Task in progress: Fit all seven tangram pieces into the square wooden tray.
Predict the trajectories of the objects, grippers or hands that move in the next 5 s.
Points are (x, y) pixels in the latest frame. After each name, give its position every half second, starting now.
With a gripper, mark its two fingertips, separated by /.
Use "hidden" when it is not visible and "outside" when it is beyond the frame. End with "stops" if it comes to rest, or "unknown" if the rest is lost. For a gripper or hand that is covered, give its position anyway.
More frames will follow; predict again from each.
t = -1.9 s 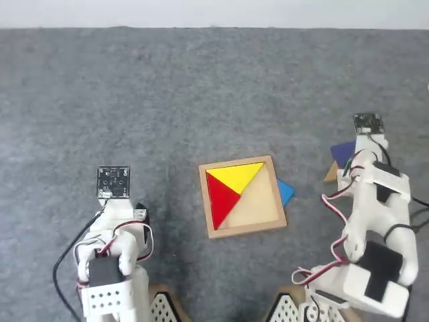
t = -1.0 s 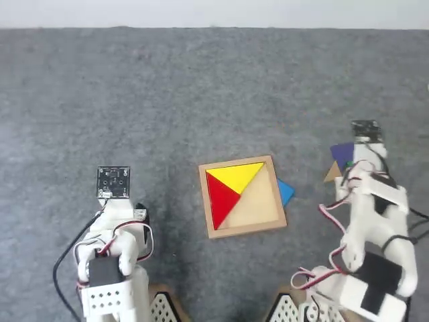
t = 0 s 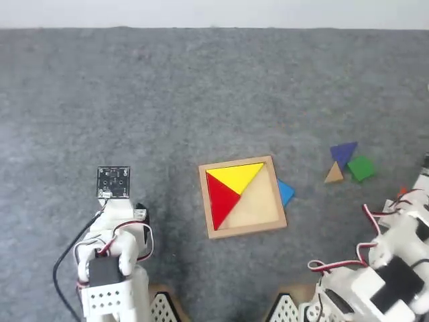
orange parallelogram: (400, 204) hidden hidden hidden hidden hidden (289, 187) (261, 182) (259, 185) (263, 187) (263, 187)
right gripper: (393, 211)/(410, 216) (388, 204)/(406, 207) (390, 201)/(408, 201) (392, 199)/(409, 196) (394, 198)/(410, 196) (367, 193)/(383, 191) (296, 183)/(311, 179) (254, 177)/(269, 173) (251, 179)/(267, 176) (260, 178)/(278, 175) (289, 174)/(307, 172)

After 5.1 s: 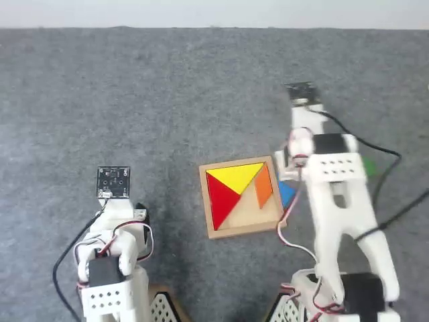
small tan triangle: hidden (334, 174) hidden hidden hidden hidden hidden hidden (333, 174) hidden (314, 180)
right gripper: (295, 173)/(312, 171) (339, 174)/(356, 171) (339, 182)/(356, 176) (327, 189)/(342, 180) (321, 182)/(337, 177) (328, 177)/(346, 178) (328, 173)/(346, 176) (330, 168)/(348, 171) (334, 162)/(351, 164) (320, 165)/(338, 164) (311, 168)/(328, 164)

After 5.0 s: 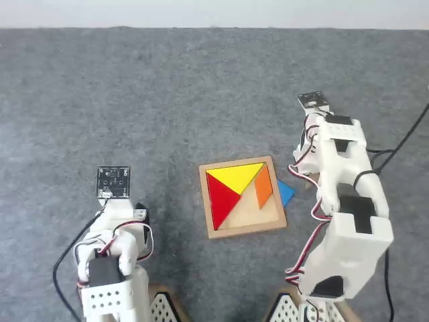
small tan triangle: (314, 180) (306, 190) hidden hidden hidden hidden hidden hidden hidden hidden (306, 219)
right gripper: (311, 168)/(328, 164) (304, 178)/(320, 173) (303, 195)/(319, 188) (302, 213)/(317, 205) (296, 218)/(311, 208) (290, 219)/(304, 207) (292, 218)/(307, 206) (297, 217)/(312, 205) stops

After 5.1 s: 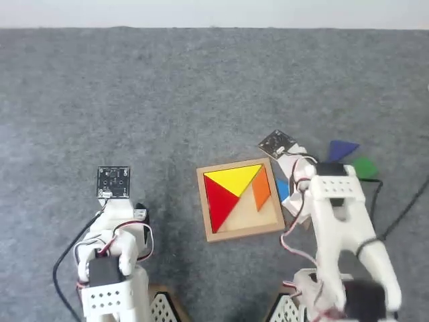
small tan triangle: (306, 219) hidden hidden (310, 221) hidden hidden hidden hidden (251, 198) (252, 203) (251, 203)
right gripper: (300, 216)/(313, 202) (302, 217)/(315, 204) (300, 219)/(314, 205) (307, 216)/(321, 204) (307, 220)/(319, 211) (309, 218)/(321, 212) (313, 211)/(326, 206) (277, 200)/(288, 193) (251, 202)/(251, 190) (252, 208)/(245, 197) (250, 206)/(244, 195)

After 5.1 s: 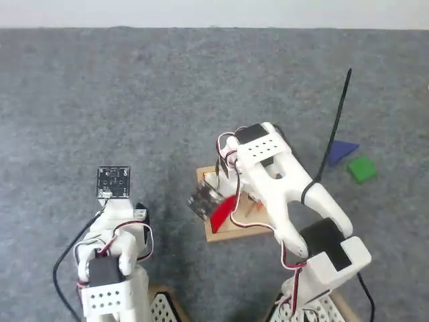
green square: (363, 169) (363, 169) (363, 169) (363, 169) (363, 169) (363, 169) (363, 169) (363, 169) (363, 165) (364, 159) (364, 157)
right gripper: (249, 206)/(244, 195) (251, 207)/(258, 195) (251, 210)/(264, 197) (251, 208)/(264, 195) (281, 203)/(296, 194) (321, 192)/(339, 189) (347, 172)/(365, 172) (360, 159)/(380, 163) (357, 155)/(378, 162) (355, 151)/(376, 160) (355, 149)/(376, 160)

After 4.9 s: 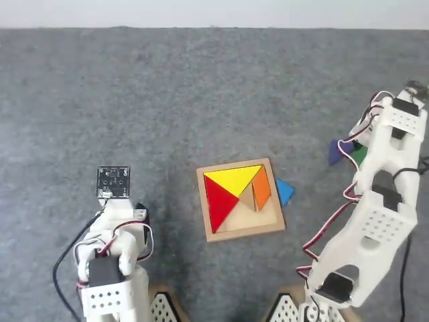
green square: (364, 157) hidden (363, 159) (352, 163) hidden hidden hidden (239, 215) stops
right gripper: (355, 149)/(376, 160) (355, 149)/(376, 161) (353, 152)/(373, 164) (332, 160)/(350, 170) (278, 180)/(296, 177) (231, 200)/(248, 187) (218, 218)/(233, 201) (229, 221)/(244, 204) (232, 222)/(248, 204) (244, 227)/(260, 210) (251, 229)/(267, 213)

